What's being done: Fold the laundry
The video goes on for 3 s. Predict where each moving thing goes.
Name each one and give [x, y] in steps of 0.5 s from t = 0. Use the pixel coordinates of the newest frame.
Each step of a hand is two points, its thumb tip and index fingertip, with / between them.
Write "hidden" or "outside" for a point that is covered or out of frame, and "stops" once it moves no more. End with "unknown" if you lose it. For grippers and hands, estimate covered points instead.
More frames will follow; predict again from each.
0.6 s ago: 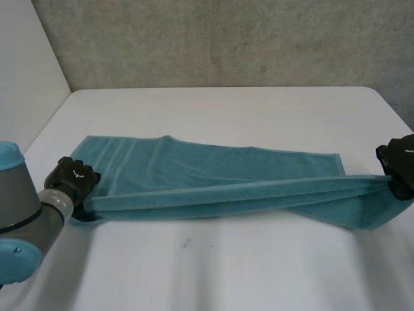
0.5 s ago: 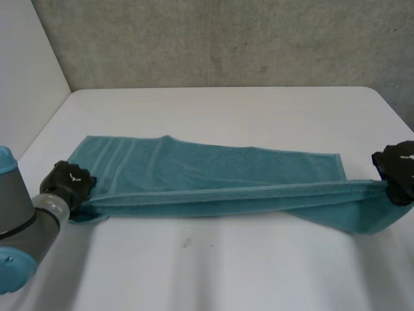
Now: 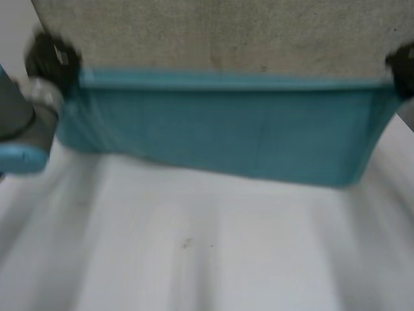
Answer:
teal towel: [230, 126] [223, 144] [218, 156] [217, 165] [223, 177] [236, 183] [238, 165]
left hand: [75, 84]/[78, 73] [95, 145]/[99, 133] [95, 184]/[100, 171] [72, 197]/[78, 184] [77, 194]/[83, 182] [99, 157]/[104, 146] [104, 135]/[109, 125]
right hand: [400, 89]/[395, 78] [372, 144]/[367, 134] [364, 180]/[359, 170] [383, 192]/[378, 181] [389, 193]/[383, 182] [379, 163]/[375, 153] [378, 135]/[377, 125]

